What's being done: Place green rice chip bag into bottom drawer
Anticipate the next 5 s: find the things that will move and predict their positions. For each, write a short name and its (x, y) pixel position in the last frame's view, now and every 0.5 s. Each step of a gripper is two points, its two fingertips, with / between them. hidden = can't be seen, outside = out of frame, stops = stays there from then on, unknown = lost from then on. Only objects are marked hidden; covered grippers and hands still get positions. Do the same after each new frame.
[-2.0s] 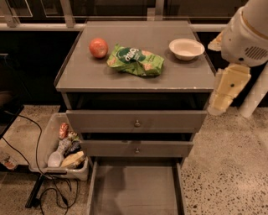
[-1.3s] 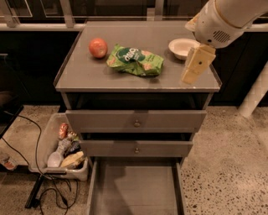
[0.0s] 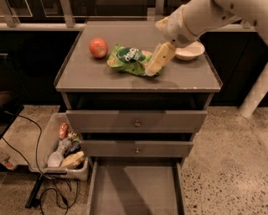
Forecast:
green rice chip bag: (135, 61) (135, 61) (135, 61) (135, 61) (135, 61) (135, 61) (135, 60) (135, 60) (139, 58) (147, 58) (156, 63)
robot gripper: (149, 74)/(156, 25) (141, 75)/(149, 31) (134, 76)/(142, 37) (128, 77)/(137, 42) (128, 79)/(137, 47) (128, 76)/(135, 52) (129, 72)/(134, 56) (129, 69)/(133, 59) (133, 66)/(137, 57) (141, 66)/(144, 57) (150, 72)/(153, 62)

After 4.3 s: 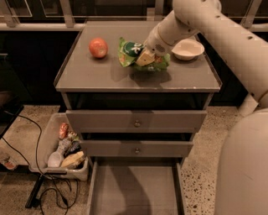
green rice chip bag: (143, 57) (153, 62) (163, 67) (169, 78) (165, 102) (162, 126) (159, 134) (156, 141) (159, 152) (164, 153) (165, 155)
robot gripper: (137, 64)/(140, 55) (147, 70)/(150, 60) (157, 76)/(160, 65) (162, 87)/(166, 76) (159, 110)/(163, 99) (156, 133)/(160, 121) (151, 140)/(156, 128) (149, 147)/(153, 136) (154, 158)/(157, 147) (159, 159)/(162, 149) (161, 162)/(164, 152)

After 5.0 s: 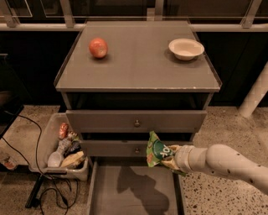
green rice chip bag: (165, 155) (161, 161) (158, 167) (155, 173) (151, 178) (149, 180) (147, 182) (147, 185) (147, 187) (146, 188) (144, 189)
robot gripper: (161, 162)/(164, 152) (157, 167)/(160, 158) (154, 173)/(157, 164) (151, 178)/(154, 171) (147, 183)/(150, 176) (146, 185)/(148, 178) (143, 187)/(147, 180) (143, 189)/(147, 182) (143, 190)/(147, 184) (141, 192)/(147, 182) (139, 194)/(148, 181)

